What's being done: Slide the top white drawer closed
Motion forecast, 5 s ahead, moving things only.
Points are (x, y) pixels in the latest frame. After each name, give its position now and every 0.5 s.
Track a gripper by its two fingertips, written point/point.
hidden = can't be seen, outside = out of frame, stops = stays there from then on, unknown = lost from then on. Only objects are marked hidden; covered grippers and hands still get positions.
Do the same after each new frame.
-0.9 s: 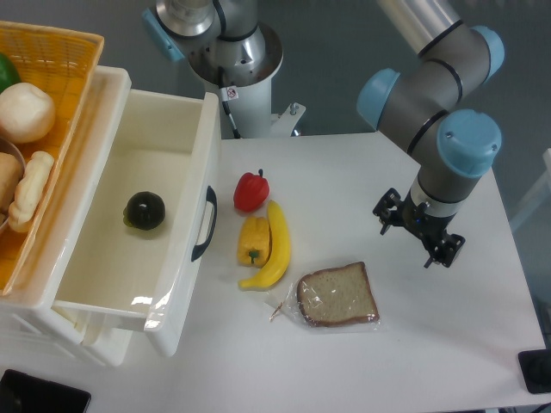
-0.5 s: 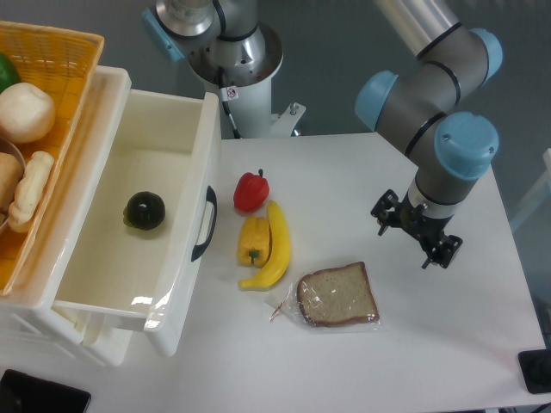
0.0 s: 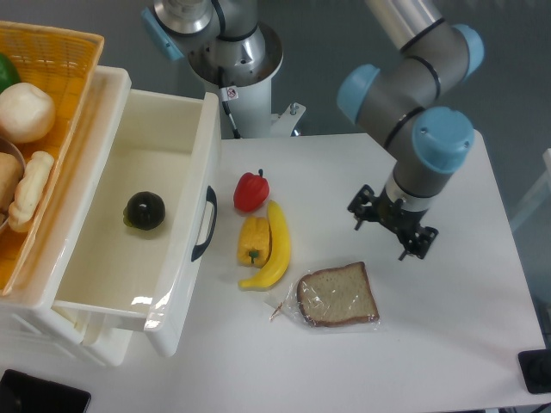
white drawer with black handle: (140, 217) (140, 217) (140, 217) (140, 217) (140, 217) (140, 217) (135, 216) (119, 213) (102, 211) (86, 208) (76, 206)
dark round fruit: (144, 211) (144, 211) (144, 211) (144, 211) (144, 211) (144, 211) (139, 210) (122, 207) (103, 205) (93, 203) hidden
gripper: (402, 254)/(362, 226) (375, 254)/(333, 230) (305, 256)/(298, 252) (260, 238)/(260, 238) (237, 235)/(237, 235) (226, 235)/(226, 235) (210, 235)/(210, 235) (192, 230)/(192, 230) (171, 230)/(171, 230) (150, 226)/(150, 226) (141, 226)/(141, 226)

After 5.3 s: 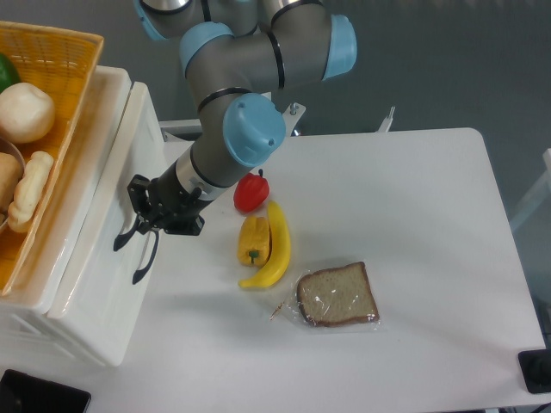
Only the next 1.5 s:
gripper: (141, 226)/(141, 226) (223, 248)/(176, 222) (337, 262)/(288, 245) (410, 256)/(363, 238)

